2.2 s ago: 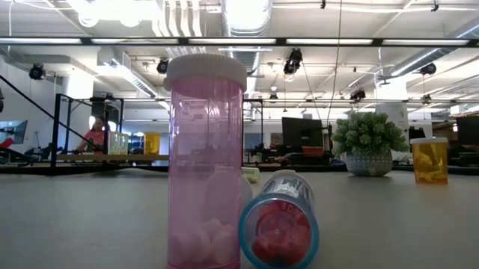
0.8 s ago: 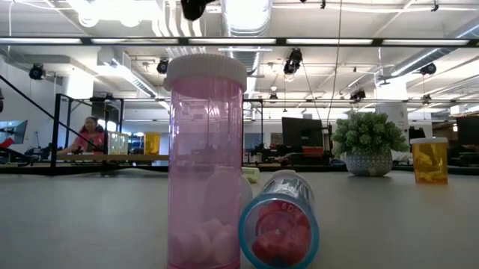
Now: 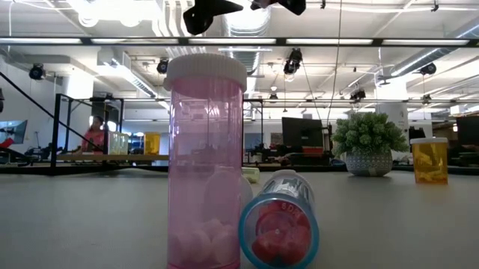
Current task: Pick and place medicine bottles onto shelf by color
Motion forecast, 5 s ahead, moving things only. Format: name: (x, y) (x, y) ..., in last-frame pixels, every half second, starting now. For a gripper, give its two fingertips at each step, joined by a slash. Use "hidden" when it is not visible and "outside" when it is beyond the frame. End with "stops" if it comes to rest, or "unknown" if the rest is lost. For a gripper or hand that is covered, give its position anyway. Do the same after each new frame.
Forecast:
small pink medicine bottle: (254, 2) (250, 1) (249, 1) (249, 1) (250, 1) (222, 42) (202, 88) (196, 114) (198, 126) (199, 129) (199, 131)
robot's left gripper: (241, 6)/outside (241, 0)/outside outside outside outside (218, 39)/(220, 30) (189, 100)/(193, 97) (182, 130)/(187, 130) (176, 138)/(181, 138) stops
robot's right gripper: outside/(248, 7) outside/(245, 4) outside/(245, 7) outside/(245, 7) outside/(261, 7) outside outside stops

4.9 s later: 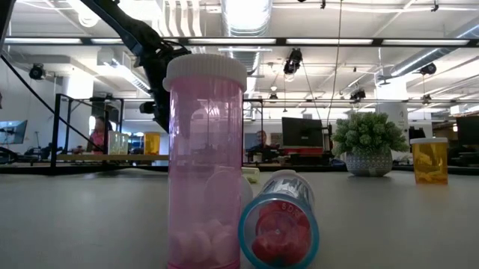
robot's left gripper: (174, 139)/(179, 139) (172, 139)/(179, 139) (174, 134)/(182, 134) (181, 109)/(190, 105) (202, 69)/(209, 60) (217, 29)/(221, 15) (217, 24)/(220, 10) (216, 6)/outside outside outside outside
robot's right gripper: outside outside outside/(298, 2) outside/(314, 10) outside outside outside outside outside stops

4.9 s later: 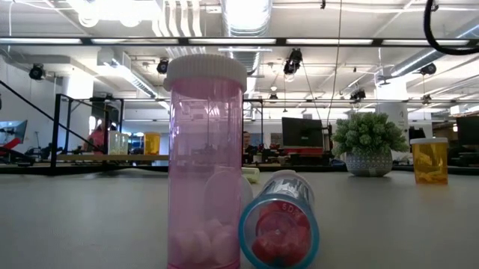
small blue medicine bottle: hidden hidden hidden hidden hidden hidden (278, 120) (235, 127) (211, 139) (204, 147) (205, 149)
robot's right gripper: outside outside outside outside outside (416, 115)/(424, 119) (255, 105)/(266, 112) (221, 112)/(231, 118) (197, 129)/(209, 134) (188, 145)/(200, 148) (190, 149)/(202, 151)

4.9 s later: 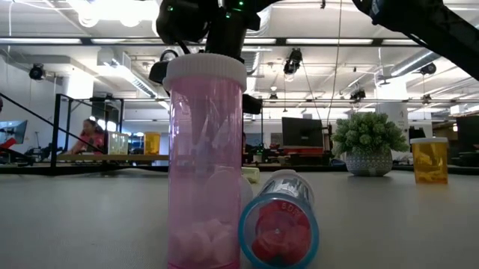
small blue medicine bottle: (204, 149) (206, 150) (207, 151) (210, 153) stops
robot's left gripper: outside outside outside outside outside (192, 15)/outside (200, 35)/(199, 20) (205, 84)/(203, 74) (206, 122)/(206, 117) (203, 141)/(201, 138) (203, 144)/(202, 143)
robot's right gripper: (189, 147)/(202, 151) (191, 151)/(204, 154) (191, 153)/(205, 156) (187, 151)/(207, 155) (206, 109)/(222, 115) (266, 101)/(274, 101) (332, 117)/(334, 116) (335, 98)/(342, 107) (357, 115)/(364, 122) stops

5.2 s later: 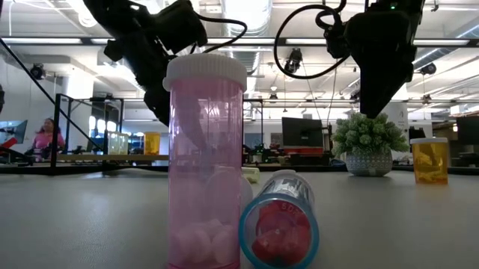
small blue medicine bottle: (213, 155) (213, 155) (214, 126) (207, 131) (204, 137) (207, 143) stops
robot's left gripper: (203, 144)/(203, 142) (204, 142)/(203, 141) (211, 108)/(211, 105) (199, 118)/(202, 117) (192, 123)/(195, 123) (202, 129)/(206, 129) (197, 134)/(200, 135) (196, 135)/(200, 136) (195, 136)/(198, 137) (195, 135)/(200, 136) (198, 129)/(203, 131)

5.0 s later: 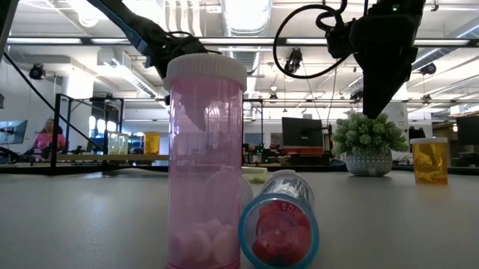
pale green medicine bottle: (249, 176) (249, 176) (249, 176) (249, 176) (249, 176) (249, 176) (249, 176) (249, 167) (245, 83) (249, 63) (252, 44)
robot's left gripper: (198, 129)/(203, 131) (204, 95)/(209, 93) (208, 49)/(209, 38) (191, 32)/(197, 16) (181, 25)/(186, 9) (170, 16)/outside (170, 18)/(175, 1) (164, 33)/(168, 16) (180, 40)/(184, 24) (196, 62)/(203, 44) (212, 50)/(218, 30)
robot's right gripper: (359, 118)/(365, 124) (352, 116)/(362, 123) (306, 86)/(319, 103) (272, 90)/(270, 95) (247, 146)/(247, 146) (245, 186)/(248, 183) (246, 184)/(250, 183) (245, 171)/(248, 172) (247, 81)/(250, 87) (255, 52)/(258, 60) (257, 43)/(259, 52)

